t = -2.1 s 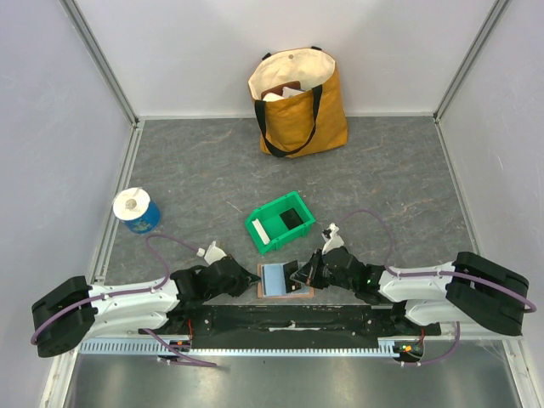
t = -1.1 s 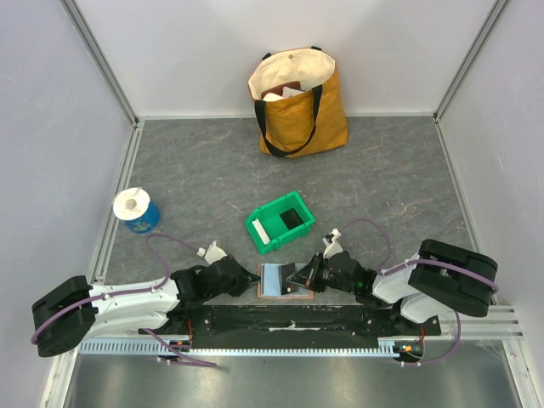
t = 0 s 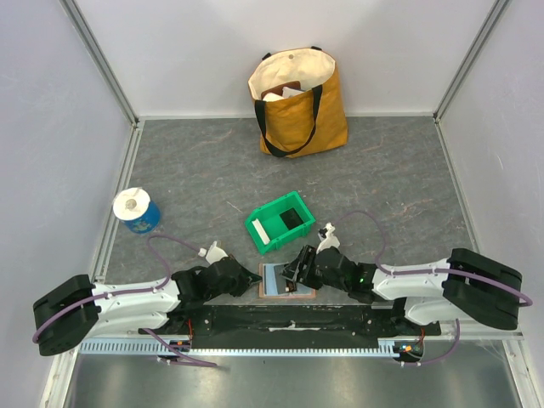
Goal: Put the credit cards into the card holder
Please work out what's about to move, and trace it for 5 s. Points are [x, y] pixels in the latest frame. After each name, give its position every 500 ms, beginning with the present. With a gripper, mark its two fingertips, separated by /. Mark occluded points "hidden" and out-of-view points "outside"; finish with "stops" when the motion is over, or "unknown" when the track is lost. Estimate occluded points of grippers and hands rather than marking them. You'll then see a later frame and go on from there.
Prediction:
black credit card: [284, 279] [284, 279] [280, 279] [275, 279] stops
green plastic bin: [280, 222] [280, 222] [280, 222] [280, 222] [280, 222] [280, 222] [279, 222] [278, 222] [276, 224] [274, 225] [270, 227]
robot's right gripper: [280, 273]/[292, 277] [276, 275]/[293, 278] [273, 281]/[289, 280] [281, 282]/[286, 281] [280, 280]/[283, 280] [275, 256]/[294, 252] [253, 231]/[273, 224] [248, 239]/[267, 231] [251, 238]/[263, 234] [254, 236]/[260, 233] [258, 231]/[259, 231]

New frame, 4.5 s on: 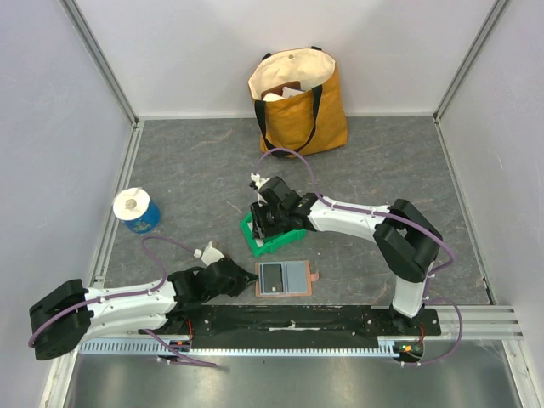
black credit card: hidden hidden hidden [254, 232] [254, 230] [259, 223] hidden hidden [297, 218] hidden hidden
green plastic bin: [274, 225] [270, 227] [266, 228] [263, 229] [262, 229] [267, 224] [296, 209] [311, 203] stops
gold card stack with white edges: [256, 235] [253, 236] [250, 236] [247, 237] [246, 236] [255, 229] [285, 215] [299, 208] stops
robot's right gripper: [254, 236]/[261, 233] [258, 231]/[259, 231] [261, 230]/[261, 230] [259, 233]/[260, 233] [254, 235]/[254, 235] [265, 224]/[265, 224] [307, 206]/[307, 206] [314, 193]/[314, 193] [290, 233]/[290, 233] [262, 263]/[262, 263] [258, 263]/[258, 263]

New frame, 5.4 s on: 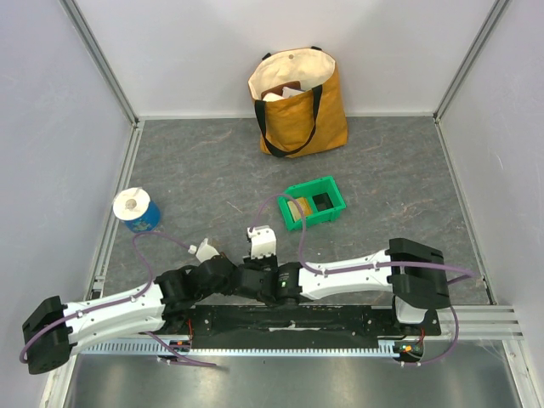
black credit card: hidden hidden hidden hidden hidden hidden [267, 268] [259, 265] [279, 268] [289, 271] [288, 273]
robot's right gripper: [256, 264]/[256, 264] [261, 267]/[261, 267] [270, 265]/[270, 265] [285, 261]/[285, 261] [300, 271]/[300, 271] [293, 273]/[293, 273] [276, 268]/[276, 268] [257, 271]/[257, 271] [290, 269]/[290, 269] [292, 272]/[292, 272] [290, 275]/[290, 275]

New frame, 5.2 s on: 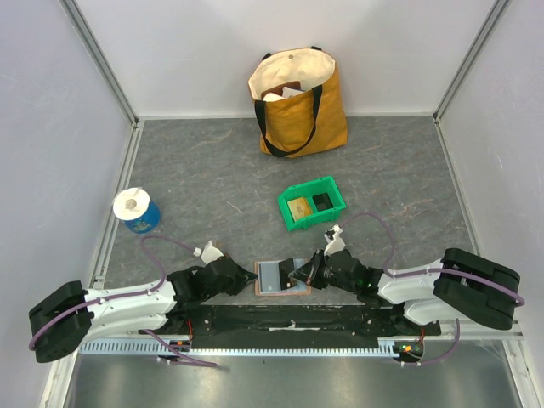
brown card holder: [283, 277] [283, 277] [283, 277] [283, 277] [283, 277] [282, 279] [282, 279] [282, 279] [280, 278] [287, 277] [299, 281]
black credit card: [287, 274] [285, 274] [282, 275] [277, 276] [273, 276] [271, 277] [269, 277] [270, 277] [269, 277] [277, 274] [289, 276]
robot's left gripper: [256, 277]/[256, 277] [257, 277]/[257, 277] [256, 277]/[256, 277] [256, 276]/[256, 276] [256, 277]/[256, 277] [256, 277]/[256, 277] [256, 277]/[256, 277] [255, 277]/[255, 277] [253, 276]/[253, 276] [265, 264]/[265, 264] [278, 266]/[278, 266]
robot's right gripper: [290, 276]/[290, 276] [287, 277]/[287, 277] [288, 273]/[288, 273] [281, 276]/[281, 276] [279, 275]/[287, 278] [273, 275]/[283, 276] [271, 278]/[275, 277] [274, 271]/[285, 269] [286, 262]/[299, 261] [305, 268]/[320, 267] [317, 280]/[329, 280]

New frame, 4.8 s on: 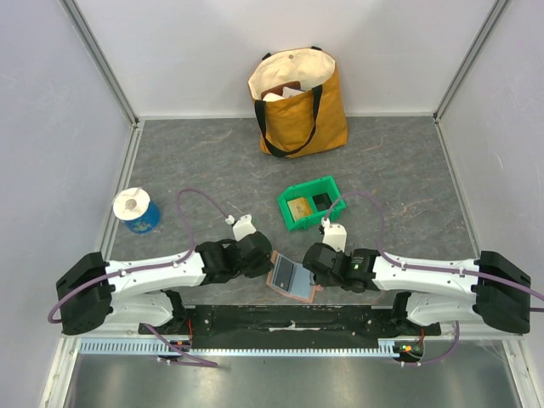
brown card holder: [293, 277] [310, 287] [332, 301] [336, 304] [337, 305] [337, 306] [336, 306] [323, 300] [304, 280] [292, 263] [292, 262]
black credit card: [283, 274] [300, 281] [324, 294] hidden hidden hidden hidden hidden hidden hidden hidden
robot's left gripper: [272, 265]/[272, 265] [293, 270]/[293, 270] [325, 282]/[325, 282] [339, 295]/[339, 295] [336, 304]/[347, 311] [329, 307]/[338, 312] [328, 305]/[338, 310] [320, 303]/[331, 308] [293, 281]/[307, 283] [266, 267]/[282, 268] [272, 266]/[285, 266]
robot's right gripper: [312, 276]/[326, 275] [323, 282]/[338, 282] [338, 271]/[353, 276] [347, 265]/[365, 272] [352, 260]/[371, 268] [342, 280]/[362, 289] [341, 294]/[362, 303] [332, 296]/[341, 301] [311, 272]/[314, 273] [297, 252]/[299, 252] [298, 252]/[309, 249]

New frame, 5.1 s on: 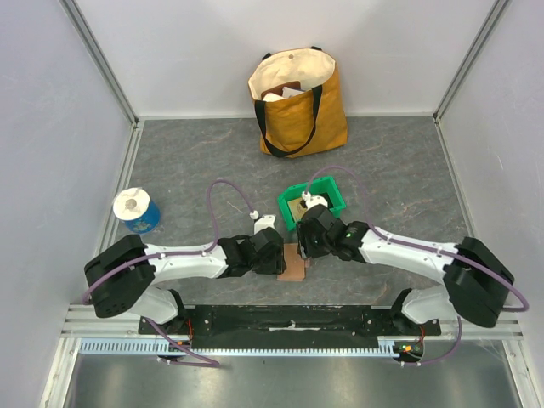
robot's right gripper: [299, 250]/[311, 247] [310, 253]/[319, 252] [314, 258]/[317, 258] [305, 259]/[309, 259] [300, 261]/[303, 261] [295, 260]/[300, 261] stops

